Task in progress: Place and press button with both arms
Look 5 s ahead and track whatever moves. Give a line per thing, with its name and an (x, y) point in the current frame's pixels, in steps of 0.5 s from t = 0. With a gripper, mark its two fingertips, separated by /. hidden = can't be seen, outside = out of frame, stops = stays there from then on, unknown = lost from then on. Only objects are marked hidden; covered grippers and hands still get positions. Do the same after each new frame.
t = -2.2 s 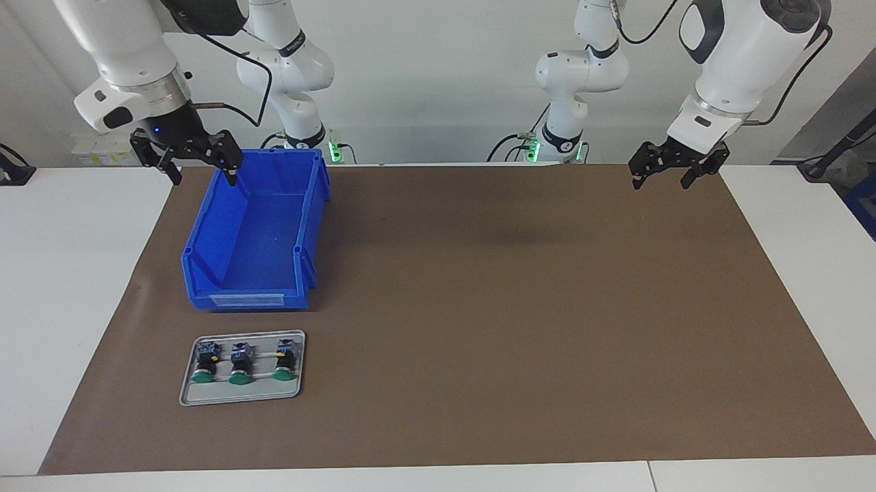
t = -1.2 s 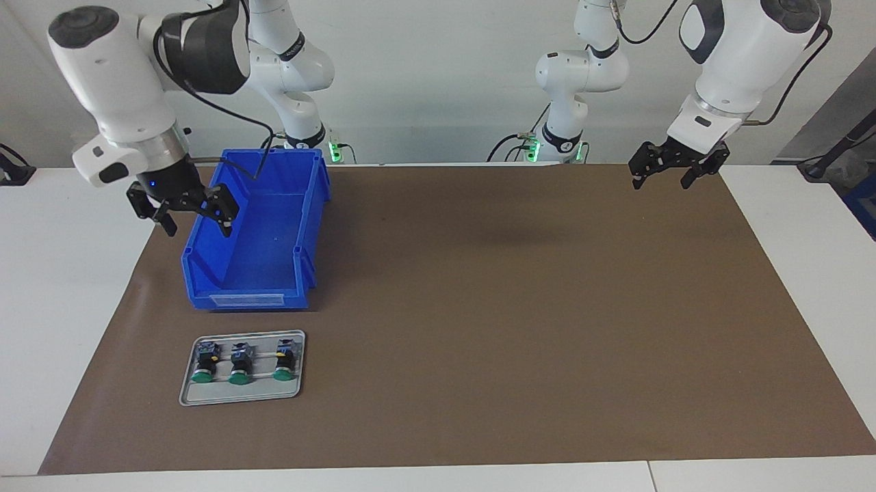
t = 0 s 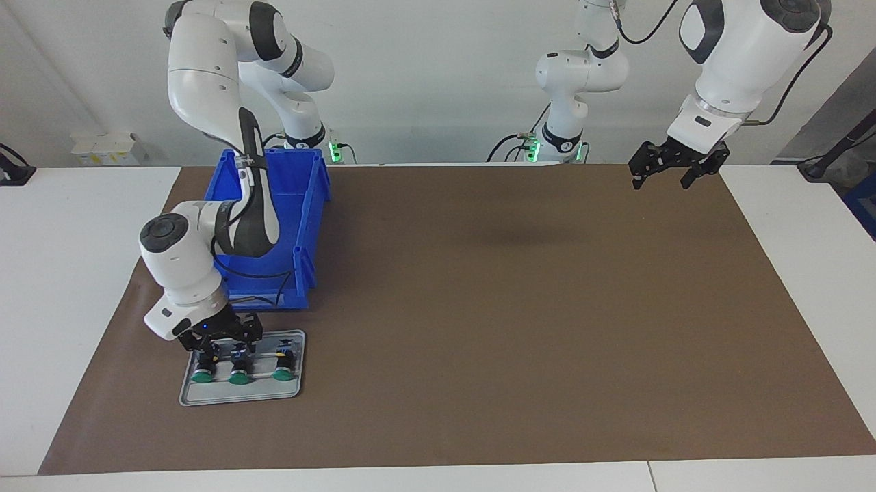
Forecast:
green push button: (241, 364) (229, 359) (217, 355) (214, 348) (284, 320) (396, 280) (468, 257) (495, 266) (501, 271) stops
robot's left gripper: (639, 184)/(685, 183) (639, 184)/(685, 183) (639, 184)/(685, 183) (639, 184)/(685, 183) (639, 184)/(685, 183) (639, 184)/(685, 183) (639, 184)/(685, 183) (639, 183)/(685, 182) (638, 183)/(683, 182) (639, 183)/(685, 183) (605, 189)/(652, 198)
robot's right gripper: (212, 355)/(251, 349) (230, 358)/(245, 356) (230, 360)/(245, 358) (213, 327)/(228, 331) (298, 304)/(306, 315) (422, 264)/(426, 276) (482, 250)/(484, 261) (509, 261)/(513, 271) (508, 266)/(511, 276) (501, 253)/(515, 278) (430, 247)/(453, 270)

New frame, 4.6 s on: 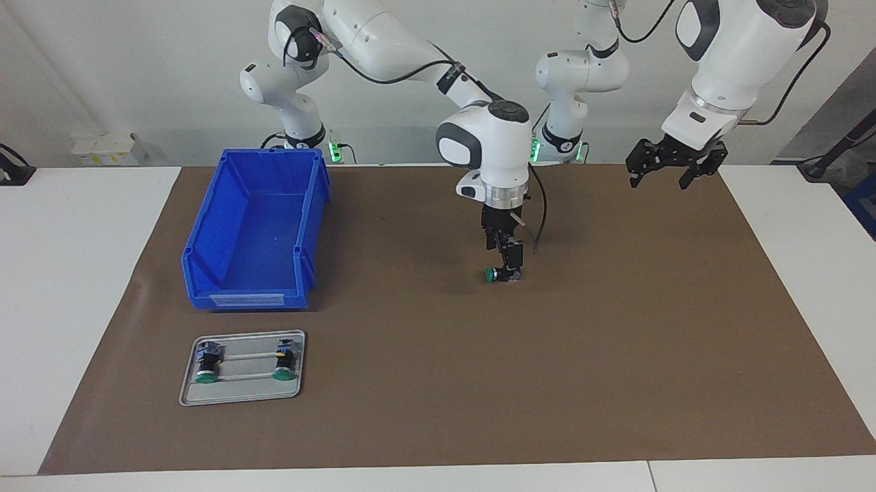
green push button: (502, 273) (502, 273) (502, 273) (502, 273) (502, 273) (502, 273) (502, 273) (502, 273) (503, 275) (504, 278) (519, 286)
robot's left gripper: (637, 183)/(683, 183) (593, 191)/(639, 204) (540, 205)/(574, 230) (518, 227)/(537, 257) (494, 241)/(507, 270) (491, 261)/(503, 290) (491, 263)/(502, 290) (491, 267)/(500, 288) (493, 274)/(498, 285) (494, 277)/(499, 287) (510, 286)/(517, 297)
robot's right gripper: (493, 250)/(509, 275) (407, 248)/(433, 271) (266, 249)/(305, 267) (175, 209)/(223, 221) (159, 183)/(207, 192) (175, 189)/(224, 195) stops

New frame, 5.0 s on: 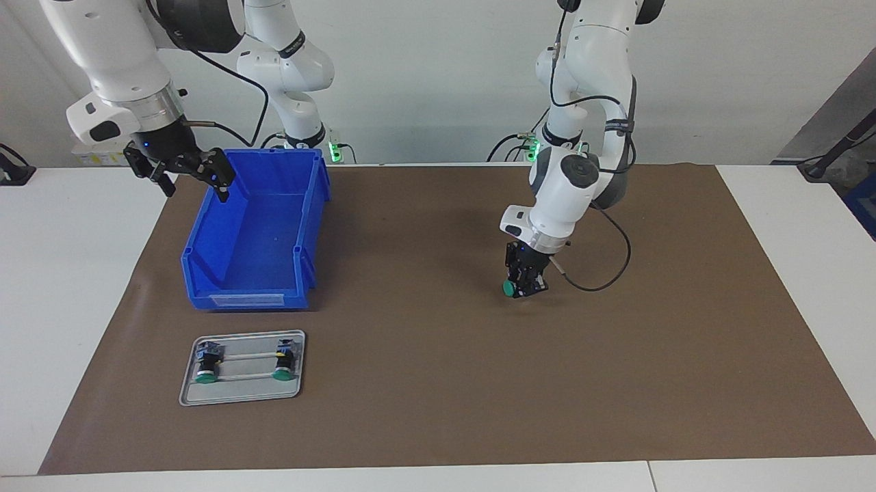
green push button: (519, 286) (543, 283) (549, 278) (560, 264) (556, 258) (558, 258) (546, 263) (531, 270) (516, 277) stops
robot's left gripper: (510, 286)/(516, 296) (535, 282)/(542, 294) (538, 277)/(544, 289) (548, 263)/(554, 275) (545, 255)/(550, 267) (548, 254)/(554, 266) (541, 257)/(548, 269) (521, 275)/(528, 286) (510, 274)/(516, 285) stops

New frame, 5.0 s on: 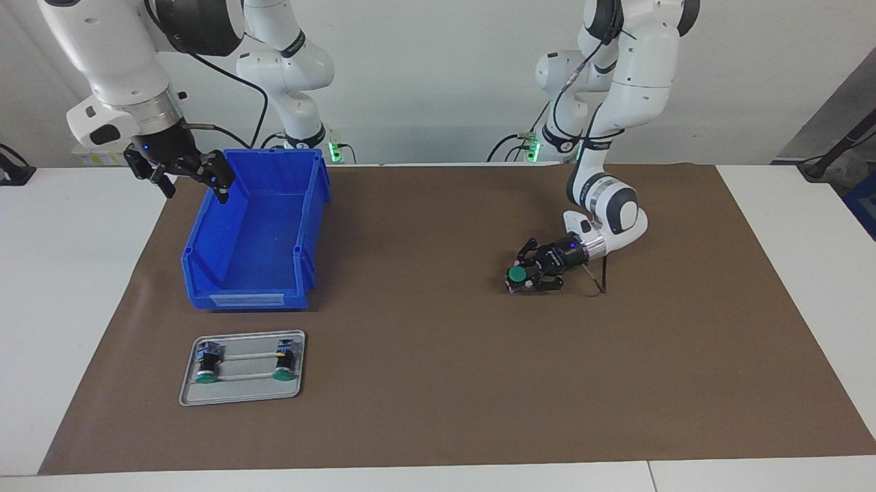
robot's left gripper: (509, 276)/(516, 287) (509, 274)/(518, 288) (507, 265)/(527, 295) (509, 265)/(529, 298) (514, 254)/(533, 292) (521, 245)/(540, 288) (527, 227)/(557, 261) (509, 227)/(548, 245) (515, 240)/(541, 243) (520, 256)/(520, 256) (515, 270)/(516, 270)

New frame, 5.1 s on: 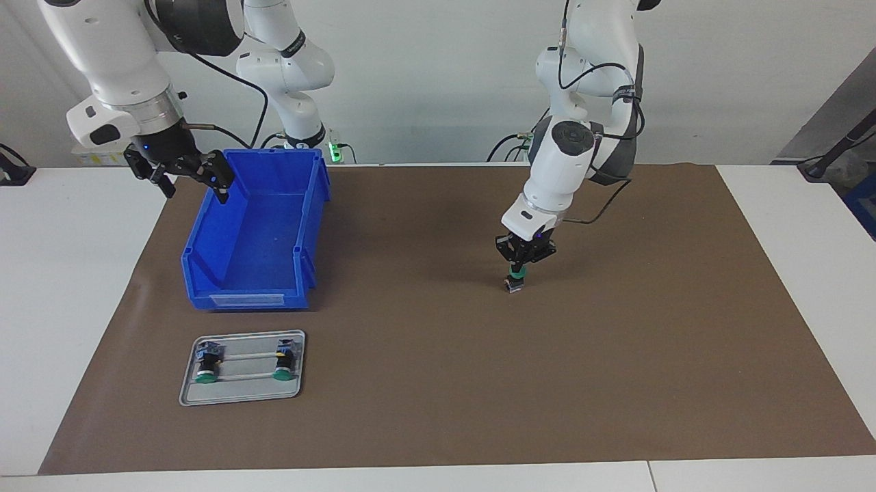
robot's left gripper: (515, 270)/(516, 270) (517, 270)/(518, 270) (518, 271)/(518, 271) (518, 271)/(519, 271) (543, 255)/(543, 255) (633, 247)/(635, 247) (666, 206)/(679, 207) (646, 200)/(695, 204) (638, 207)/(687, 211) (642, 202)/(689, 205) (650, 201)/(697, 203)
robot's right gripper: (173, 194)/(223, 199) (173, 194)/(223, 199) (173, 194)/(223, 199) (173, 194)/(223, 199) (173, 194)/(223, 199) (173, 194)/(223, 199) (173, 194)/(223, 199) (182, 194)/(232, 199) (261, 211)/(309, 214) (397, 251)/(440, 251) (471, 259)/(511, 252)

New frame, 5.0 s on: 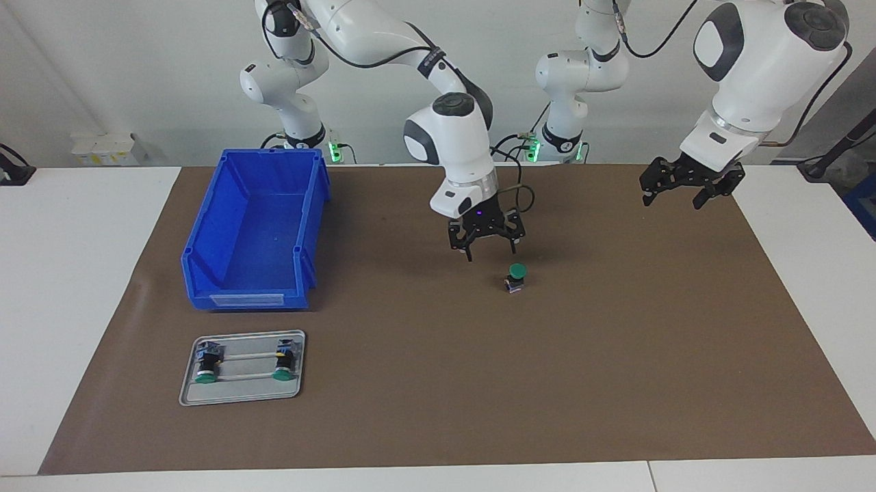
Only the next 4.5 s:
green push button: (516, 277) (516, 277) (516, 277) (516, 277) (510, 280) (502, 285) (391, 261) (335, 254) (297, 251) (259, 249)
robot's right gripper: (470, 259)/(510, 252) (491, 282)/(527, 272) (499, 281)/(534, 269) (504, 280)/(532, 270) (510, 280)/(525, 275) (500, 288)/(517, 283) (388, 261)/(410, 261) (251, 248)/(272, 248) (234, 241)/(251, 240) (248, 247)/(264, 247)

